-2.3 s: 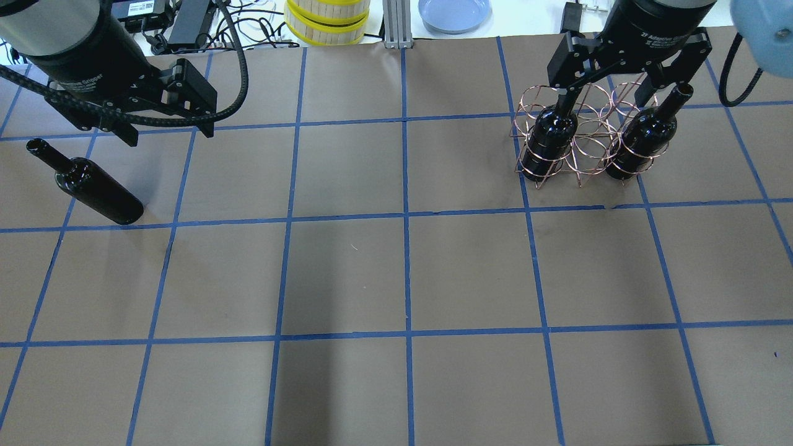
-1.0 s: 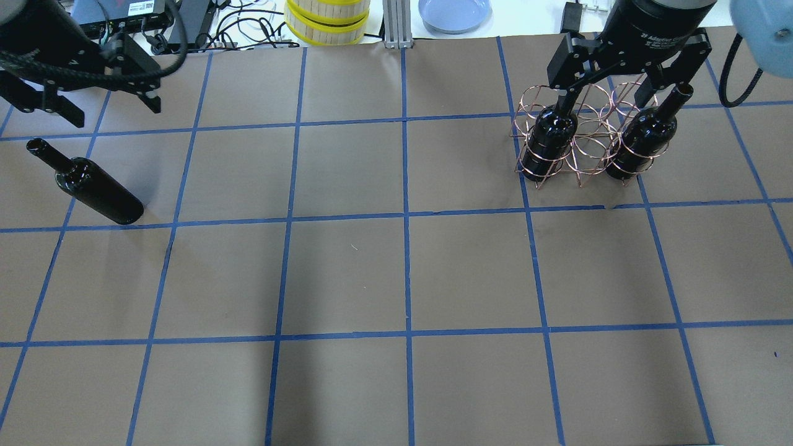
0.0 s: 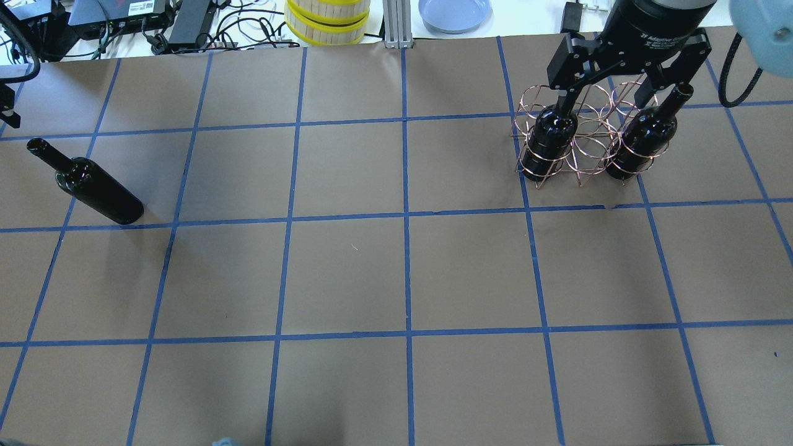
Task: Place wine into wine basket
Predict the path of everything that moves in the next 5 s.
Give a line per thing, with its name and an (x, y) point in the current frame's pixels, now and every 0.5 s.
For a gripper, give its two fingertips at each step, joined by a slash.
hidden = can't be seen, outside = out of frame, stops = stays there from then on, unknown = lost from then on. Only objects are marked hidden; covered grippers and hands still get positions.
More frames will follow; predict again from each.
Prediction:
dark wine bottle: (93, 187) (93, 187) (93, 187) (93, 187) (93, 187) (93, 187) (93, 187) (95, 183) (120, 177) (205, 191) (292, 226)
robot's left gripper: outside/(6, 117) outside/(25, 134) (0, 140)/(47, 137) (6, 149)/(55, 144) (16, 147)/(69, 143) (21, 149)/(71, 144) (37, 151)/(63, 149) (36, 149)/(56, 147) (58, 139)/(77, 137) (163, 156)/(184, 153) (276, 201)/(298, 198)

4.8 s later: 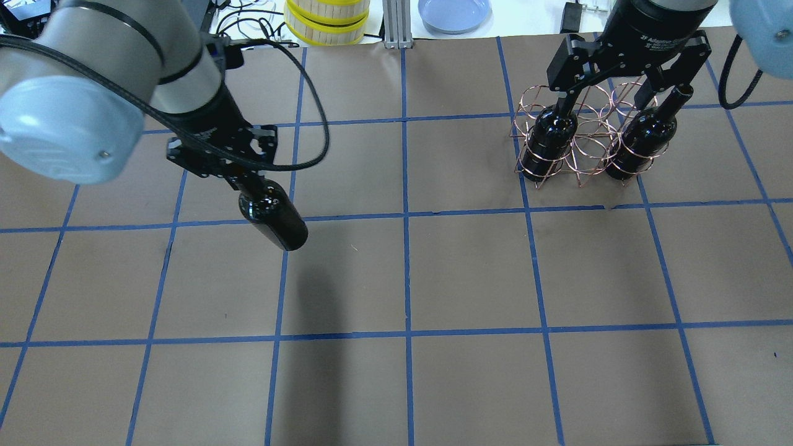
dark wine bottle: (269, 211) (327, 249) (338, 268) (332, 282) (330, 288) (330, 290) (331, 292) (330, 295) stops
robot's left gripper: (239, 184)/(261, 182) (308, 228)/(329, 225) (315, 248)/(336, 246) (310, 263)/(331, 261) (301, 262)/(322, 261) (304, 265)/(325, 263) (305, 267)/(326, 265) (307, 269)/(328, 267) (298, 268)/(333, 265) (266, 224)/(328, 218) (123, 143)/(191, 134)

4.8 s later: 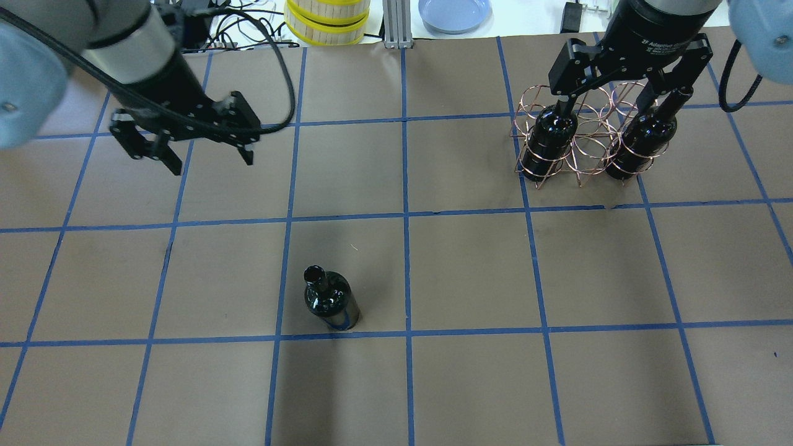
dark wine bottle: (330, 299) (330, 299) (330, 299) (330, 299) (330, 299) (330, 299) (330, 299) (330, 299) (333, 290) (368, 254) (465, 195)
robot's left gripper: (188, 172)/(254, 164) (44, 103)/(120, 97) (46, 94)/(122, 89) (45, 106)/(121, 102) (46, 114)/(122, 111) (48, 123)/(124, 119) (47, 126)/(123, 123) (49, 131)/(125, 127) (47, 133)/(124, 130) (48, 134)/(125, 131) (76, 148)/(151, 142)
robot's right gripper: (565, 115)/(634, 115) (557, 134)/(628, 131) (455, 180)/(525, 175) (361, 215)/(428, 214) (312, 221)/(378, 225) (290, 260)/(351, 261) (294, 271)/(352, 269) (304, 278)/(347, 276) (316, 277)/(337, 276) (336, 238)/(358, 239) (454, 166)/(479, 166)

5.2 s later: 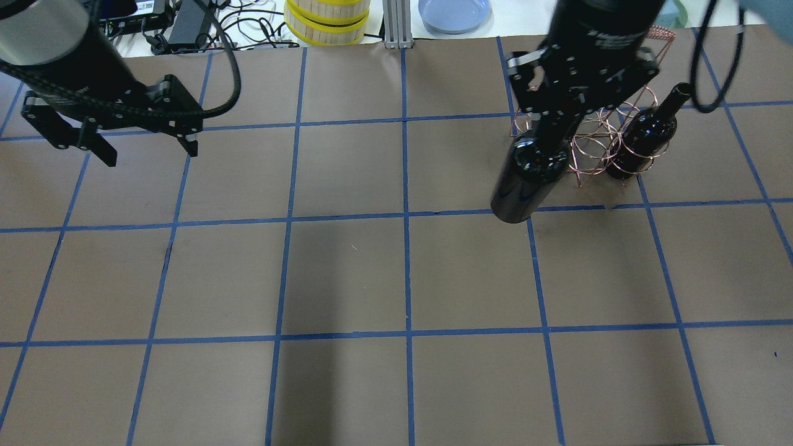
dark wine bottle: (533, 168) (631, 142) (663, 112) (659, 99) (636, 91) (627, 93) (622, 100) (615, 110) (608, 120) (604, 127) (602, 132)
robot's left gripper: (115, 159)/(190, 151) (161, 153)/(236, 144) (149, 95)/(222, 83) (138, 112)/(209, 97) (155, 126)/(224, 120) (161, 132)/(229, 128) (161, 134)/(229, 131) stops
robot's right gripper: (530, 140)/(556, 139) (650, 105)/(677, 103) (703, 71)/(728, 68) (685, 56)/(709, 53) (658, 49)/(680, 46) (646, 54)/(667, 50) (641, 62)/(661, 58) (634, 72)/(653, 69) (624, 82)/(643, 79) (613, 95)/(631, 92) (609, 96)/(635, 91)

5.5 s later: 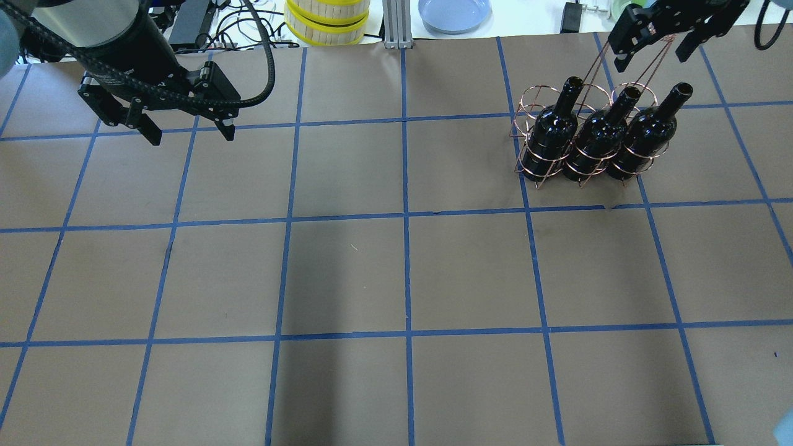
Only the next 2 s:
robot's right gripper: (620, 71)/(678, 62) (639, 78)/(714, 69) (558, 129)/(632, 123) (538, 156)/(605, 150) (536, 134)/(606, 128)

